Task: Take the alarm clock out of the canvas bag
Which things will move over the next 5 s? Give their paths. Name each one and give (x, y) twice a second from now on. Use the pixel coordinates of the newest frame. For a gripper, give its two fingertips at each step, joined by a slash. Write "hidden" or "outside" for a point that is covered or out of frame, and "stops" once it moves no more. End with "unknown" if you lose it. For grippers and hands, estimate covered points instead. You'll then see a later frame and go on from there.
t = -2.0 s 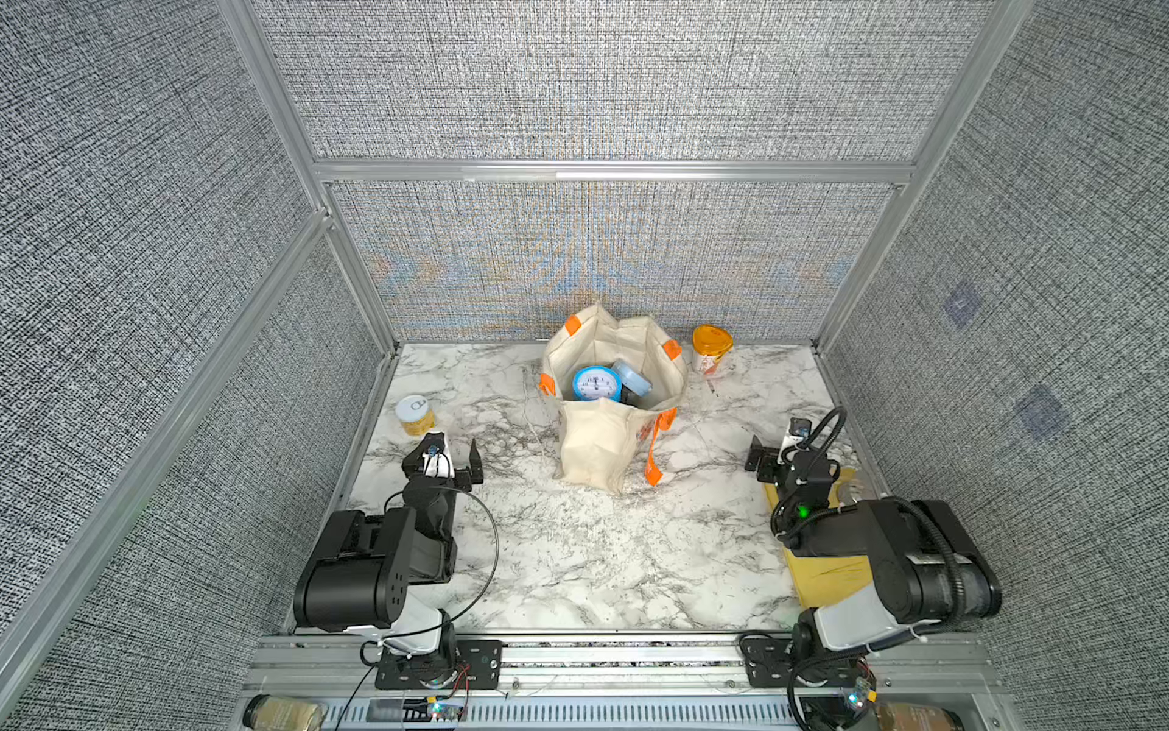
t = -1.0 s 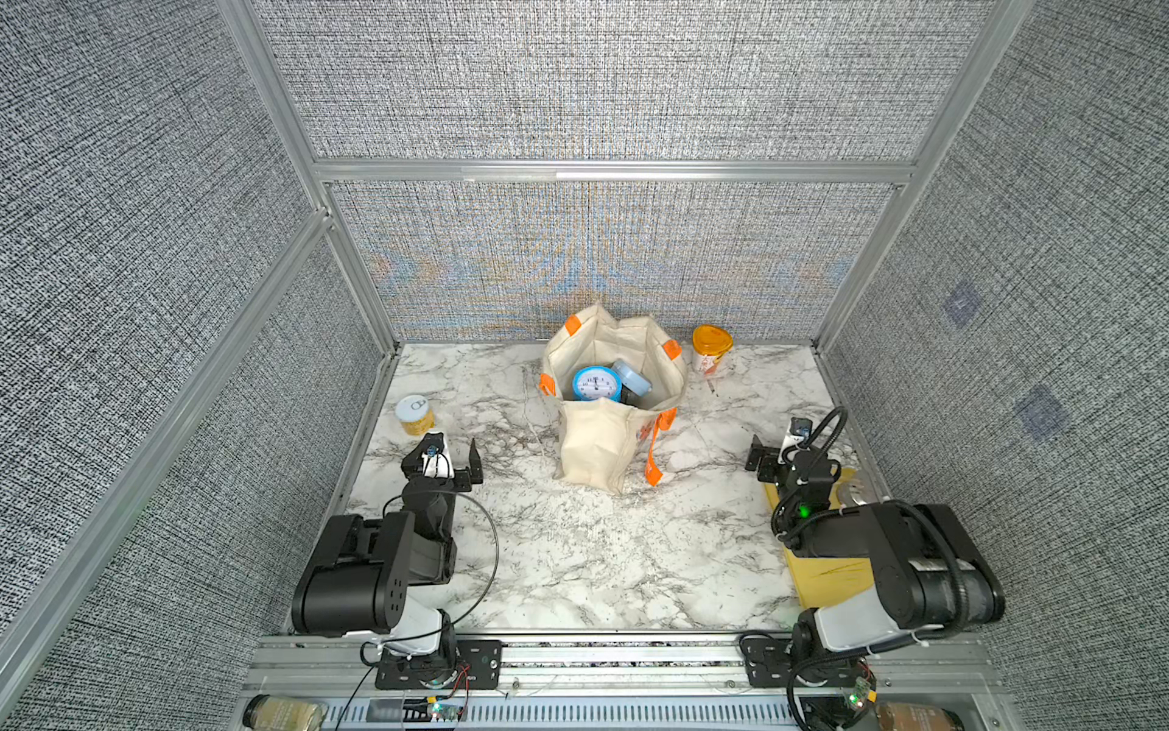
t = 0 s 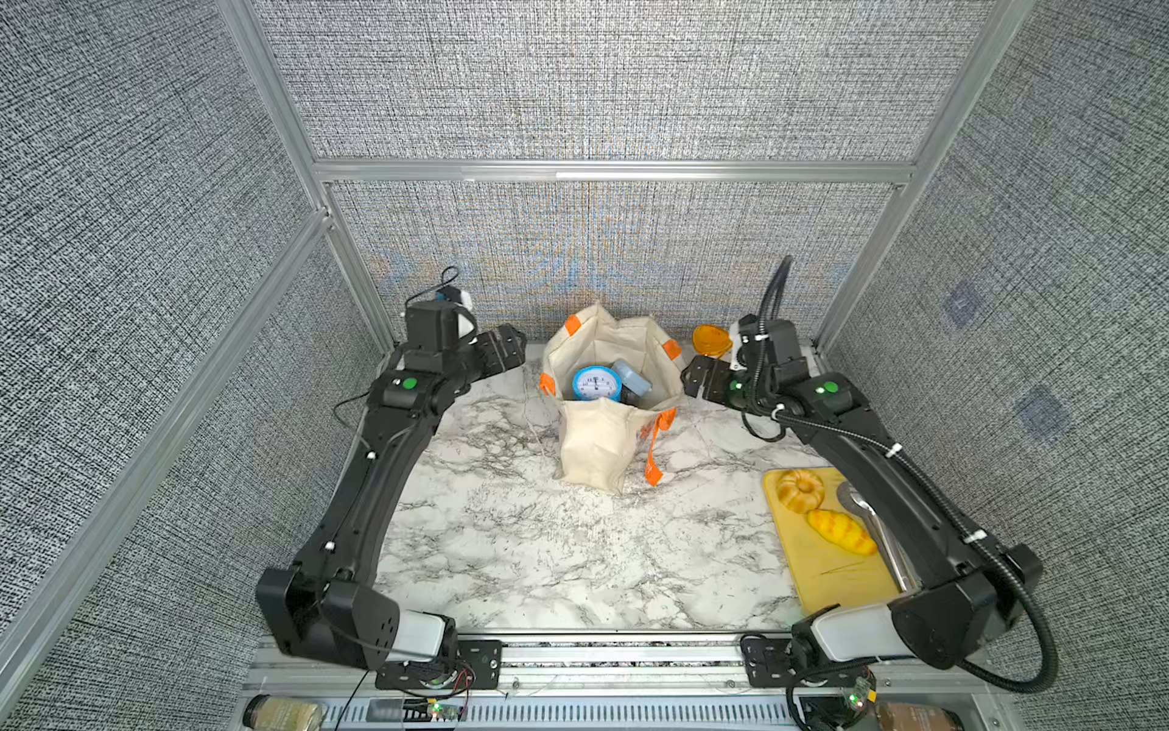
canvas bag with orange handles: (608, 398) (608, 398) (608, 403) (597, 429) (587, 452) (585, 464) stops
bright blue round alarm clock: (595, 386) (595, 386) (601, 391) (591, 418) (582, 448) (584, 478) (613, 506) (616, 503) stops
left gripper: (508, 327)/(526, 342) (558, 348)/(561, 372) (561, 369)/(563, 385) (551, 413)/(553, 417) (544, 440)/(546, 444) (543, 444)/(545, 448) stops
right gripper: (681, 375)/(698, 358) (672, 402)/(684, 381) (668, 398)/(680, 377) (628, 399)/(639, 379) (578, 447)/(590, 427) (566, 499)/(583, 483) (587, 485)/(615, 479) (588, 488)/(630, 484) (588, 479)/(637, 477) (588, 471)/(635, 474) (589, 469)/(634, 473)

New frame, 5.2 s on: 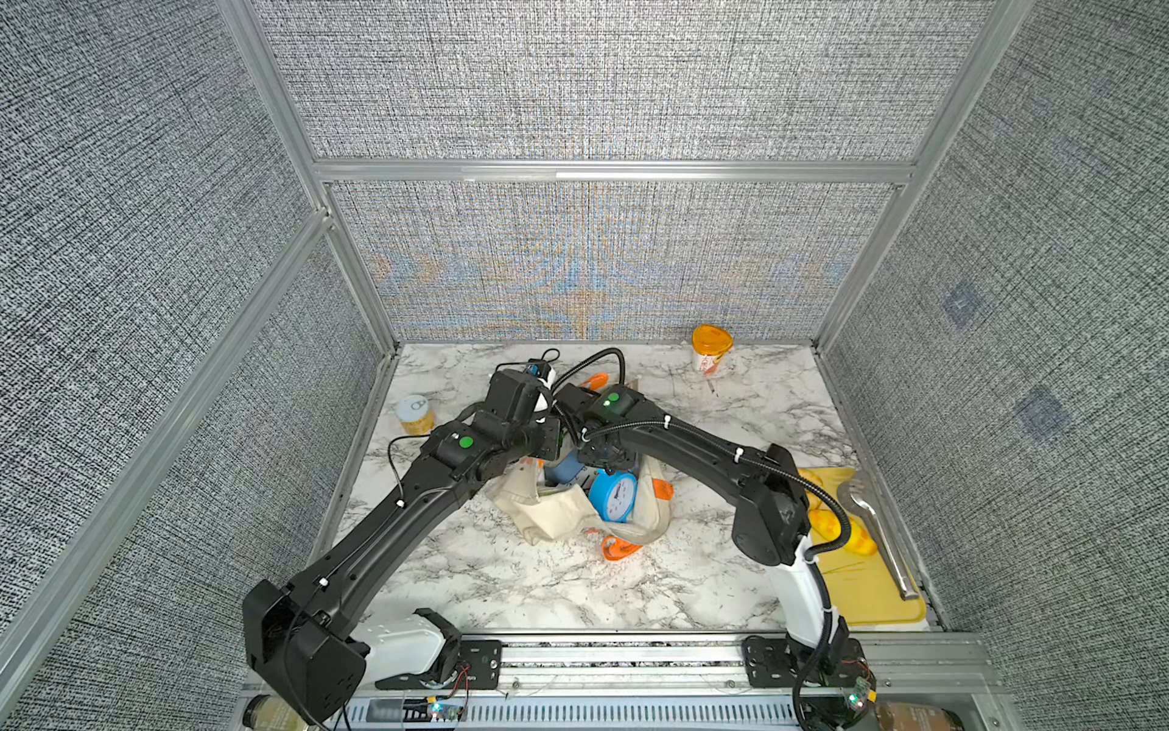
canvas bag with orange handles: (584, 471) (584, 473) (586, 475) (586, 475) (585, 472) (576, 473) (549, 481) (540, 482) stops
bright blue round alarm clock: (614, 495) (616, 499) (617, 499) (608, 488) (620, 455) (686, 388) (699, 377) (690, 394) (681, 410) stops
slate blue square alarm clock: (568, 459) (570, 461) (574, 462) (572, 462) (573, 455) (563, 456) (539, 464) (531, 466) stops
pale blue round alarm clock: hidden hidden hidden hidden hidden (608, 453) (589, 461) (581, 462) stops
black square alarm clock: (584, 484) (590, 486) (592, 488) (590, 490) (588, 486) (581, 485) (557, 495) stops
left gripper: (546, 451)/(548, 455) (548, 451)/(550, 455) (552, 455)/(553, 459) (557, 448)/(559, 451) (541, 424)/(542, 429) (520, 420)/(520, 425) (490, 431)/(490, 436) (479, 431)/(479, 437) (475, 429)/(475, 434) (485, 425)/(485, 431) (491, 426)/(491, 431)
right gripper: (590, 470)/(634, 473) (597, 471)/(632, 475) (608, 471)/(630, 473) (595, 468)/(619, 468) (605, 440)/(634, 439) (673, 384)/(699, 382) (687, 378)/(711, 376) (678, 392)/(700, 391) (668, 405)/(691, 405) (667, 407)/(694, 407) (651, 391)/(683, 389)

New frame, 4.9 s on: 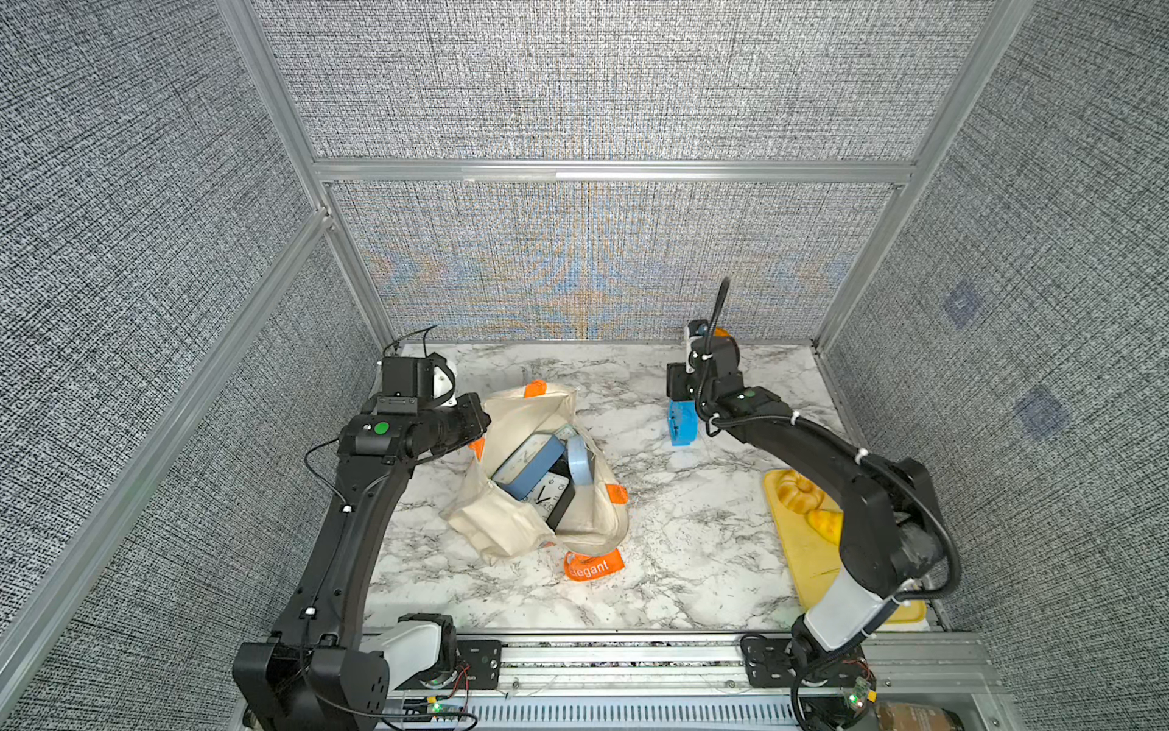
left gripper: (488, 422)/(488, 428) (502, 440)/(502, 444) (500, 450)/(500, 453) (504, 459)/(504, 462) (507, 454)/(507, 458) (508, 451)/(508, 455) (508, 448)/(508, 452) (511, 452)/(511, 456) (513, 458)/(513, 461) (511, 454)/(511, 458) (508, 449)/(508, 452)
right gripper: (667, 391)/(700, 391) (590, 389)/(616, 378) (544, 464)/(568, 437) (532, 479)/(546, 450) (524, 470)/(543, 445) (513, 484)/(536, 464) (501, 504)/(528, 488) (504, 493)/(532, 488) (507, 488)/(532, 488) (516, 480)/(540, 477) (526, 470)/(550, 463)

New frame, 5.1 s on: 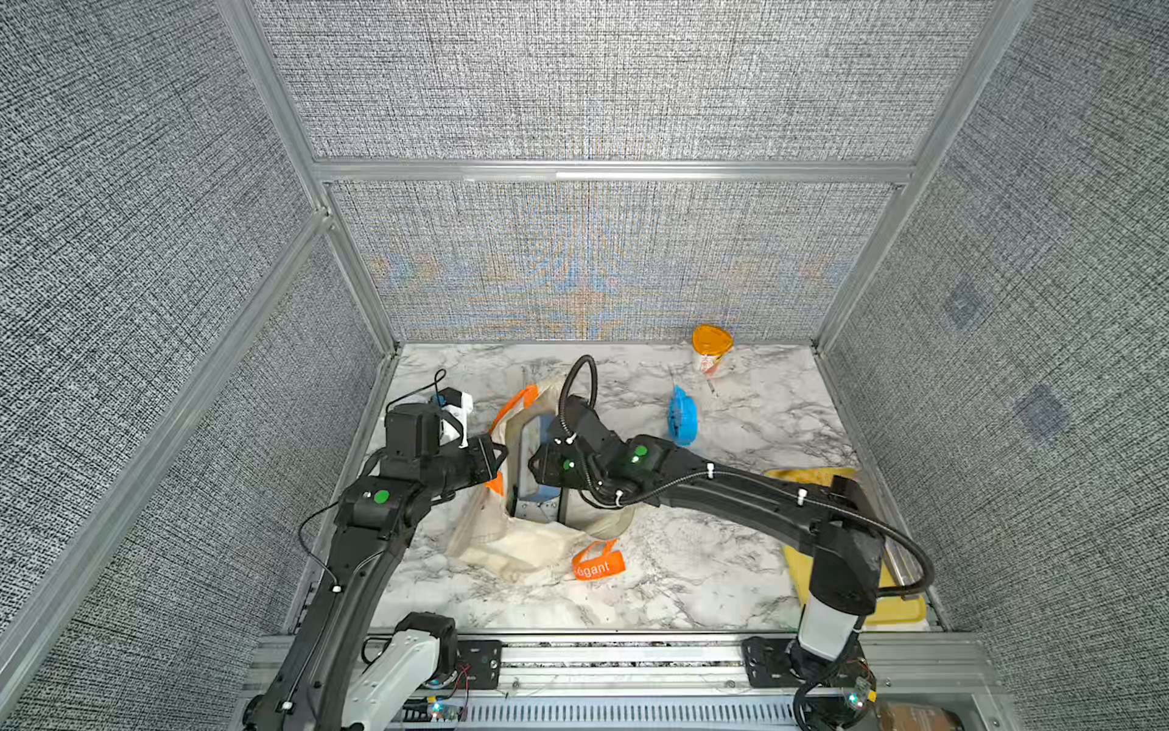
canvas bag with orange handles: (539, 484) (536, 486) (527, 490) (517, 493) stops
slate blue square alarm clock: (541, 459) (578, 438) (623, 424) (669, 411) (650, 416) (645, 413) stops
black square alarm clock: (539, 501) (536, 493) (527, 493) (517, 493) stops
right gripper: (528, 468)/(552, 461) (564, 450)/(589, 440) (609, 433)/(634, 426) (654, 417)/(680, 413) (636, 421)/(663, 420) (631, 417)/(658, 417) (631, 412)/(660, 412) (629, 407)/(662, 407) (617, 393)/(655, 391) (577, 414)/(604, 403) (528, 481)/(557, 464)

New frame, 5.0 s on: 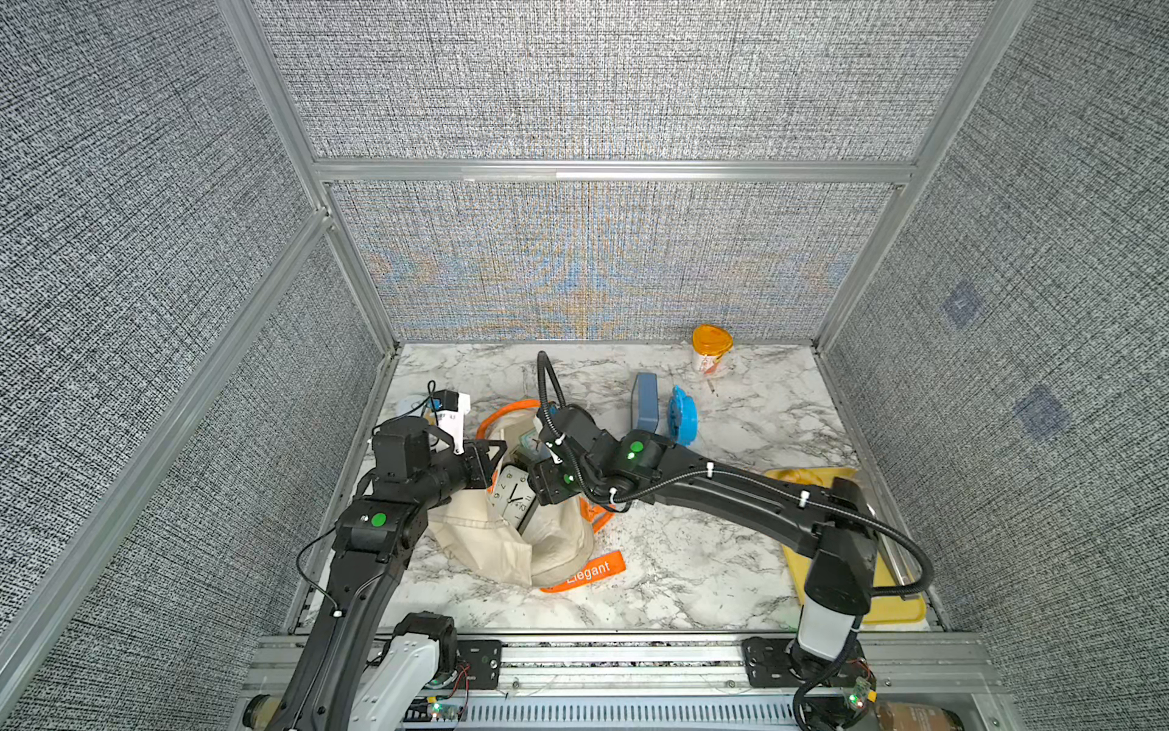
pale blue round alarm clock: hidden hidden hidden hidden hidden hidden hidden (599, 453) (714, 428) (741, 422) (726, 420)
left gripper: (506, 442)/(506, 446) (509, 441)/(509, 445) (510, 440)/(510, 444) (511, 442)/(511, 445) (511, 442)/(511, 446) (511, 442)/(511, 446) (507, 439)/(507, 442) (503, 435)/(503, 439) (509, 435)/(509, 439) (522, 435)/(522, 439) (527, 432)/(527, 435)
right gripper: (528, 481)/(557, 464) (533, 476)/(564, 466) (536, 471)/(565, 465) (536, 469)/(562, 463) (538, 465)/(561, 460) (539, 461)/(561, 457) (566, 461)/(587, 452) (594, 462)/(614, 446) (704, 435)/(727, 426) (730, 427)/(752, 424) (715, 425)/(737, 423)

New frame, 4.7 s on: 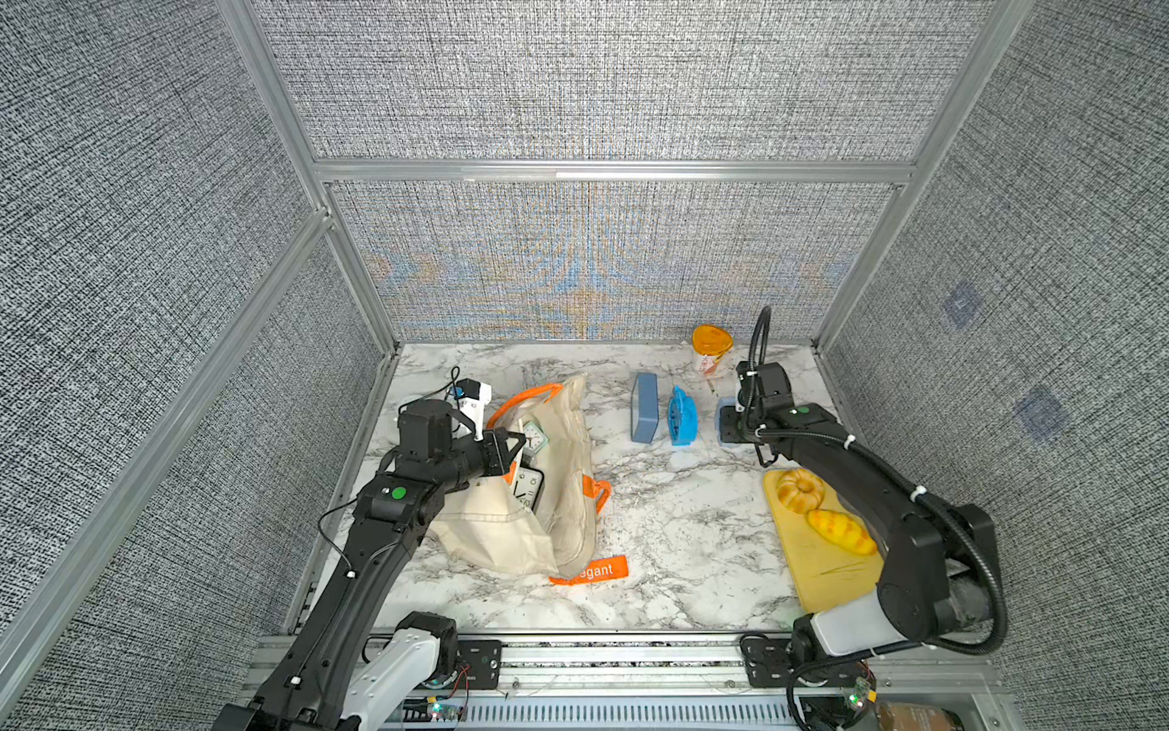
canvas bag with orange handles: (521, 482) (521, 481) (521, 479) (521, 479) (522, 480) (527, 485) (543, 495) stops
pale blue round alarm clock: (731, 420) (723, 420) (716, 419) (710, 418) (707, 418) (707, 418) hidden (707, 418) stops
right gripper: (720, 424)/(742, 422) (712, 426)/(734, 424) (708, 423)/(728, 421) (701, 419)/(727, 419) (707, 392)/(733, 389) (710, 373)/(736, 369) (595, 418)/(625, 404) (560, 469)/(584, 452) (539, 482)/(563, 466) (536, 484)/(559, 468) (532, 470)/(554, 455)

